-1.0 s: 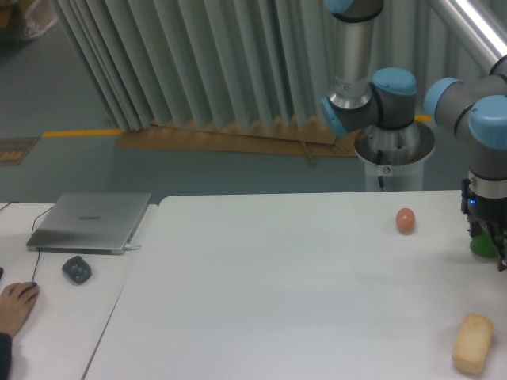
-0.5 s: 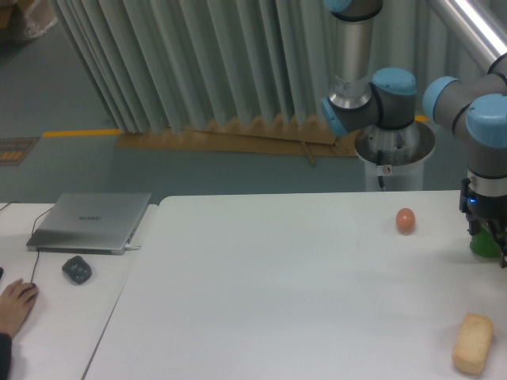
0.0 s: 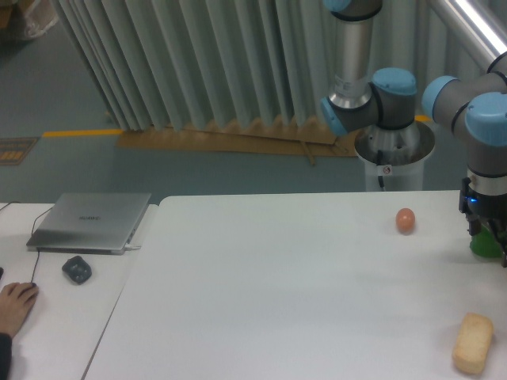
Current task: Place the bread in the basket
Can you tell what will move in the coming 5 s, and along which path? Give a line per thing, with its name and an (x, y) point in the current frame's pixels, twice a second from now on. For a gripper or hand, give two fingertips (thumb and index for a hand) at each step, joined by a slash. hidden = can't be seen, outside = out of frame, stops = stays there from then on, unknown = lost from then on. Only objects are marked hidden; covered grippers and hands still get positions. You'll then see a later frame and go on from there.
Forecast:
bread loaf: (473, 343) (473, 343) (473, 343) (473, 343) (473, 343) (473, 343) (473, 343) (473, 343) (473, 342) (471, 338) (470, 333)
gripper: outside/(476, 235) outside/(472, 238) outside/(471, 245) outside/(466, 257) outside/(463, 283) (503, 318)/(452, 303) (500, 325)/(450, 309) (505, 335)/(454, 318) (504, 338)/(454, 321) (483, 336)/(470, 331) (484, 329)/(470, 324)

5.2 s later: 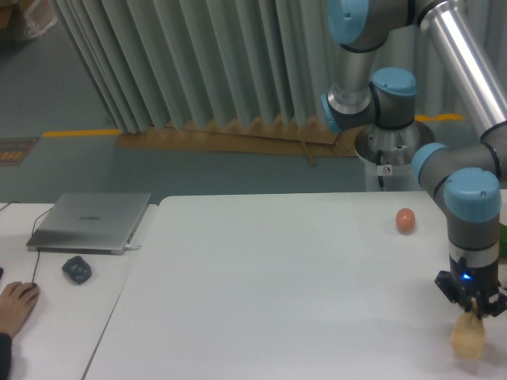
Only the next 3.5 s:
bread loaf: (469, 332) (483, 291) (502, 261) hidden hidden hidden hidden hidden
human hand: (4, 292)/(18, 283) (5, 291)/(21, 283) (5, 291)/(21, 282) (3, 292)/(21, 281) (2, 294)/(16, 284) (1, 295)/(7, 284) outside outside
gripper: (483, 321)/(469, 316) (501, 278)/(487, 272) outside outside outside outside outside outside

